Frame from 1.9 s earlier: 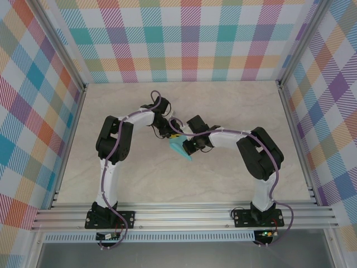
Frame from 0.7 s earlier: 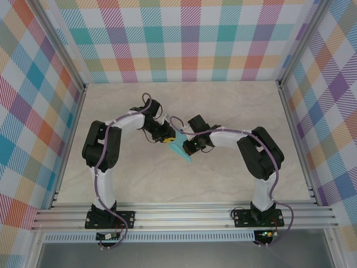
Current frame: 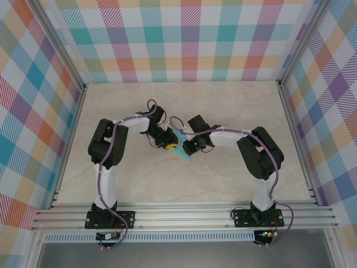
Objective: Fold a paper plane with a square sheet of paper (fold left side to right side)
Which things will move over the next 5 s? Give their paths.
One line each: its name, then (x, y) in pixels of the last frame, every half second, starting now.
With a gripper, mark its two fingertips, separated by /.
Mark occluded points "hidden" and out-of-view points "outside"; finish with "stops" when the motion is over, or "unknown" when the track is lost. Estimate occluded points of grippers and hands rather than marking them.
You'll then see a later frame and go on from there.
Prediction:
robot's left gripper: (176, 147)/(178, 146) (176, 148)/(177, 147) (176, 148)/(177, 148) (176, 148)/(177, 148) (176, 148)/(177, 148) (175, 148)/(177, 148) (175, 148)/(177, 148) (175, 148)/(177, 148) (176, 148)/(177, 148) (175, 147)/(176, 146) (182, 157)/(183, 156)
robot's right gripper: (185, 150)/(185, 150) (185, 150)/(185, 150) (186, 143)/(189, 142) (179, 156)/(181, 156) (181, 158)/(184, 158) (184, 159)/(185, 159) (191, 162)/(192, 162) (188, 154)/(189, 154) (186, 158)/(186, 158) stops

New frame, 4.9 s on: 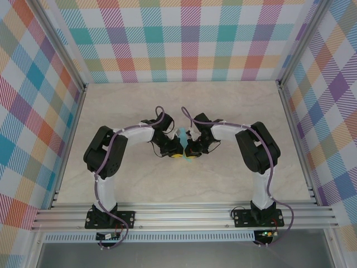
robot's left gripper: (182, 156)/(183, 156) (183, 157)/(183, 157) (182, 156)/(183, 156) (182, 155)/(183, 155) (181, 155)/(182, 155) (178, 154)/(178, 154) (169, 150)/(169, 150) (170, 146)/(171, 146) (176, 149)/(177, 148) stops

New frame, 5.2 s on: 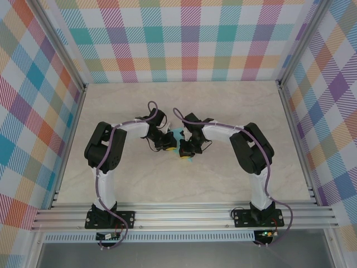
robot's left gripper: (176, 149)/(176, 149) (176, 149)/(176, 148) (175, 149)/(177, 148) (169, 133)/(174, 131) (167, 144)/(173, 141) (171, 145)/(176, 142) (171, 144)/(176, 142) (173, 141)/(176, 139) (174, 138)/(177, 136) (171, 136)/(175, 133) (164, 137)/(170, 132)
robot's right gripper: (182, 157)/(182, 157) (189, 161)/(189, 161) (195, 163)/(195, 163) (196, 154)/(203, 155) (191, 150)/(199, 150) (187, 148)/(193, 148) (179, 153)/(186, 151) (178, 153)/(186, 149) (180, 154)/(187, 150) (182, 153)/(185, 151) (182, 152)/(184, 151)

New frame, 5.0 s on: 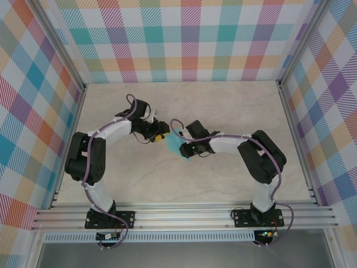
robot's left gripper: (164, 137)/(170, 133) (173, 143)/(177, 140) (175, 143)/(179, 141) (175, 143)/(180, 140) (175, 143)/(180, 140) (175, 143)/(180, 140) (175, 143)/(180, 140) (175, 143)/(180, 140) (175, 143)/(180, 140) (175, 138)/(180, 135) (179, 132)/(182, 131)
robot's right gripper: (182, 152)/(184, 151) (182, 152)/(184, 151) (183, 151)/(184, 151) (182, 151)/(185, 151) (183, 144)/(188, 144) (182, 143)/(185, 143) (183, 143)/(183, 143) stops

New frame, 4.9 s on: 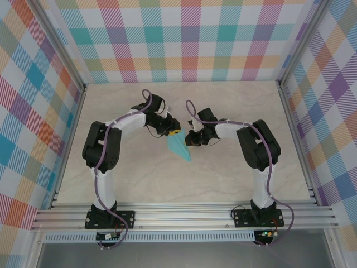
robot's left gripper: (179, 133)/(181, 131) (182, 137)/(184, 135) (180, 139)/(183, 138) stops
robot's right gripper: (186, 145)/(186, 145) (185, 145)/(185, 145) (185, 145)/(185, 145) (185, 141)/(188, 141) (180, 149)/(183, 150) (182, 154)/(185, 154) (184, 157)/(186, 157) (187, 161)/(189, 160) (194, 169)/(196, 169) (185, 155)/(186, 155) (185, 157)/(186, 157)

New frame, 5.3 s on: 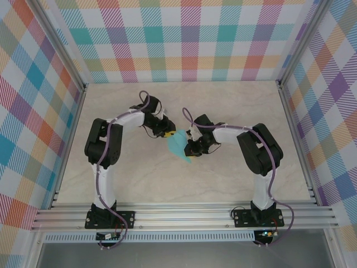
robot's left gripper: (174, 134)/(176, 133) (177, 143)/(179, 143) (183, 147)/(183, 147) (183, 148)/(183, 147) (178, 142)/(179, 141) (169, 129)/(170, 129) (166, 123)/(166, 122) (179, 138)/(180, 138) (178, 138)/(179, 138) (178, 137)/(179, 136) (169, 123)/(173, 121)
robot's right gripper: (186, 157)/(186, 157) (186, 157)/(186, 157) (186, 157)/(186, 157) (186, 157)/(186, 157) (186, 157)/(186, 157) (186, 157)/(186, 157) (186, 157)/(186, 157) (187, 157)/(187, 157) (190, 161)/(190, 161) (194, 164)/(194, 164) (196, 152)/(204, 151)

